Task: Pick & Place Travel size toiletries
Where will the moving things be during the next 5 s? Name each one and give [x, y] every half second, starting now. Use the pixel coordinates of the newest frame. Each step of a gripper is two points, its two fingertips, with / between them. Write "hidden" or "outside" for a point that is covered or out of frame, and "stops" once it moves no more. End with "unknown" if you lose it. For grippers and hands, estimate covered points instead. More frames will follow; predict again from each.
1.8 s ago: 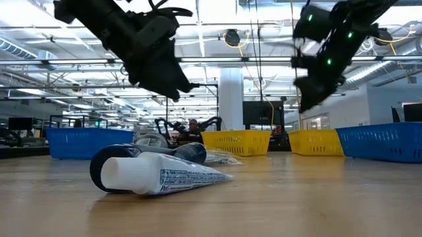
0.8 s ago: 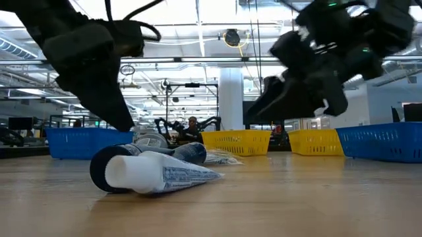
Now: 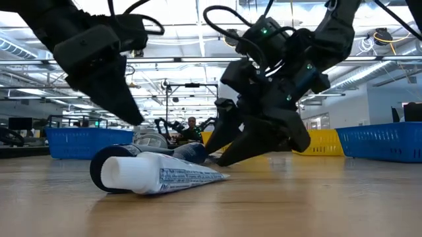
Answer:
plastic-wrapped oval brush: [215, 159] [214, 154] [283, 95] [383, 92] [374, 113] [355, 105] [360, 95] [370, 102] [381, 125] [385, 135] hidden
robot's left gripper: [140, 123]/[144, 121] [185, 94]/[188, 94] [179, 82]/[188, 87] [176, 83]/[185, 88] [172, 82]/[180, 87] [171, 79]/[179, 85] [171, 79]/[179, 85] [172, 79]/[181, 84] stops
robot's right gripper: [226, 163]/[215, 153] [226, 146]/[226, 146] [284, 65]/[284, 65] [379, 63]/[379, 63] [369, 85]/[369, 85] [363, 78]/[363, 78] [365, 54]/[365, 54] [381, 76]/[381, 76] [392, 102]/[392, 102] [403, 111]/[406, 111] [370, 99]/[378, 105]

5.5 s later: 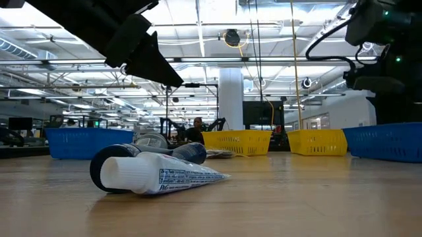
white toothpaste tube: [159, 174] [159, 174] [159, 174] [159, 174] [159, 174] [162, 174] [164, 174] [165, 174] [167, 174] [202, 174] [212, 173]
dark blue tube with round cap: [120, 167] [120, 167] [120, 167] [120, 167] [121, 167] [119, 168] [117, 168] [117, 169] [118, 169] [142, 169] [117, 115]
robot's left gripper: [173, 78]/[182, 81] [173, 78]/[182, 81] [170, 102]/[180, 101] [110, 125]/[119, 91] [123, 171]/[160, 124] [89, 201]/[123, 177] [56, 196]/[90, 179] [81, 143]/[95, 132] [145, 144]/[71, 170] [165, 173]/[94, 196] [118, 170]/[103, 173]
robot's right gripper: [383, 129]/[384, 129] [321, 87]/[322, 87] [281, 71]/[279, 74] [256, 118]/[250, 120] [257, 126]/[250, 125] [256, 124]/[249, 124] [256, 125]/[250, 124] [257, 127]/[250, 126] [258, 129]/[251, 127] stops

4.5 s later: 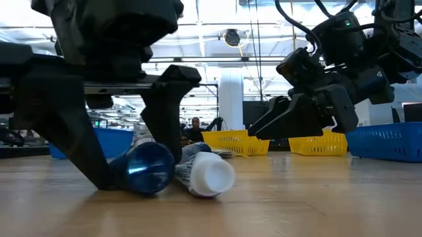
white toothpaste tube: [202, 174] [212, 173] [221, 173] stops
dark blue tube with round cap: [142, 169] [117, 115] [97, 72] hidden hidden hidden hidden hidden hidden hidden hidden
dark blue printed tube: [178, 159] [175, 160] [173, 161] [173, 161] [173, 161] [173, 161] [173, 161] [173, 161] [184, 158] [204, 141] [227, 96]
robot's left gripper: [165, 173]/[94, 196] [118, 170]/[103, 173] [107, 81]/[107, 80] [90, 118]/[93, 119] [92, 137]/[99, 138] [117, 113]/[127, 109] [172, 90]/[179, 83] [176, 119]/[186, 119] [156, 127]/[166, 130] [149, 81]/[160, 80] [187, 70]/[196, 57]
robot's right gripper: [259, 131]/[252, 129] [260, 132]/[252, 130] [260, 132]/[252, 130] [260, 132]/[252, 130] [260, 132]/[252, 130] [260, 132]/[252, 130] [258, 128]/[250, 127] [220, 115]/[205, 115] [206, 164]/[189, 158] [229, 138]/[222, 136] [230, 96]/[229, 96]

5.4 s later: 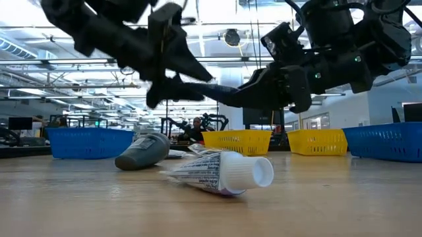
dark blue printed tube: [224, 95] [181, 92] [137, 89] hidden hidden hidden hidden hidden hidden hidden hidden
plastic-wrapped oval brush: [212, 153] [212, 153] [212, 153] [212, 153] [212, 153] [212, 153] [212, 153] [211, 153] [211, 151] [242, 115] [363, 101]
robot's left gripper: [206, 98]/[212, 80] [216, 95]/[218, 81] [159, 91]/[160, 90] [78, 114]/[80, 115] [69, 127]/[78, 130] [116, 91]/[127, 85] [153, 104]/[158, 97] [152, 127]/[159, 123] stops
robot's right gripper: [229, 99]/[228, 97] [230, 100]/[228, 98] [235, 117]/[233, 112] [233, 112]/[231, 108] [232, 111]/[231, 108] [233, 112]/[231, 109] [224, 133]/[222, 125] [216, 151]/[215, 143] [224, 152]/[224, 152] [253, 84]/[253, 84] [369, 67]/[369, 67]

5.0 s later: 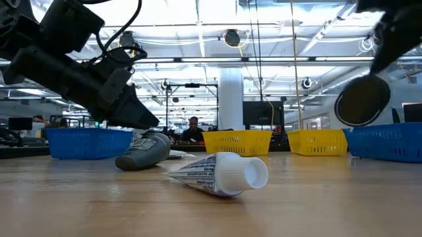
gray bottle: [144, 152] [144, 152] [144, 152] [144, 152] [144, 152] [144, 152] [144, 152] [144, 152] [144, 152] [144, 152] [171, 151]
plastic-wrapped oval brush: [363, 101] [373, 108] [383, 116] [392, 124] [392, 128] hidden hidden hidden hidden hidden hidden
robot's left gripper: [153, 126]/[160, 122] [153, 126]/[161, 123] [153, 126]/[161, 123] [153, 126]/[161, 123] [153, 126]/[161, 123] [153, 127]/[161, 123] [153, 126]/[161, 123] [153, 126]/[161, 122] [152, 130]/[156, 126] [128, 151]/[122, 140] [170, 132]/[165, 118]
robot's right gripper: [369, 67]/[369, 67] [418, 96]/[418, 96] [403, 102]/[404, 102] [392, 97]/[394, 95] [397, 108]/[396, 109] [381, 105]/[384, 106] [390, 125]/[390, 125] [313, 73]/[310, 82] [250, 76]/[239, 87] [194, 125]/[193, 130] [215, 134]/[213, 136]

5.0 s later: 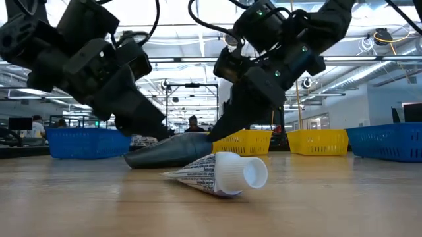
white toothpaste tube: [220, 174] [220, 174] [219, 174] [219, 174] [219, 174] [219, 174] [219, 174] [225, 173] [254, 168] [280, 161] [271, 158]
gray bottle: [171, 151] [174, 146] [193, 119] [237, 96] hidden hidden hidden hidden hidden hidden hidden
robot's left gripper: [170, 132]/[165, 118] [159, 139]/[159, 132] [156, 142]/[158, 137] [156, 141]/[159, 136] [156, 141]/[159, 136] [155, 142]/[158, 137] [157, 139]/[160, 134] [168, 124]/[173, 120] [163, 129]/[166, 124] [161, 130]/[163, 125] [157, 135]/[161, 129]
robot's right gripper: [215, 134]/[213, 136] [192, 156]/[183, 153] [208, 119]/[207, 118] [240, 107]/[249, 107] [242, 129]/[251, 128] [239, 106]/[250, 103] [222, 55]/[219, 69] [222, 93]/[210, 115] [200, 159]/[192, 163] [264, 113]/[257, 108] [284, 167]/[278, 159]

